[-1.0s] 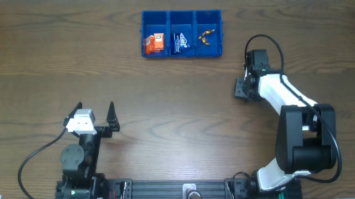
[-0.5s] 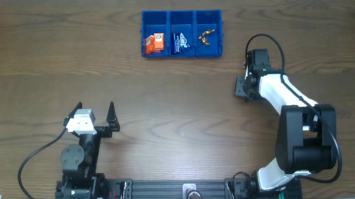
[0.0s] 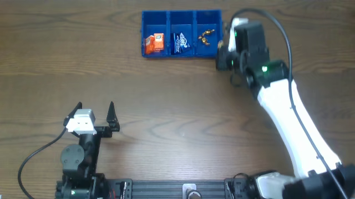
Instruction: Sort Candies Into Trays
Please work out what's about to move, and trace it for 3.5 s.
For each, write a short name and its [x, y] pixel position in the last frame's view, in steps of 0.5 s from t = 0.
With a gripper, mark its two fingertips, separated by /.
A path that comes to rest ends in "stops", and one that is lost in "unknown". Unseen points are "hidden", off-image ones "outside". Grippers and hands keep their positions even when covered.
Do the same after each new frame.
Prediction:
gold-wrapped candy: [224, 46] [217, 43] [211, 39] [204, 35] stops
gold-wrapped candy: [204, 40] [202, 43] [201, 45] [199, 48] stops
robot's right gripper: [220, 50]/[224, 50] [209, 21]/[213, 21] [200, 26]/[219, 26] [260, 19]/[295, 22] [246, 98]/[276, 96] [240, 102]/[269, 99] [243, 101]/[273, 100] [243, 101]/[273, 100]

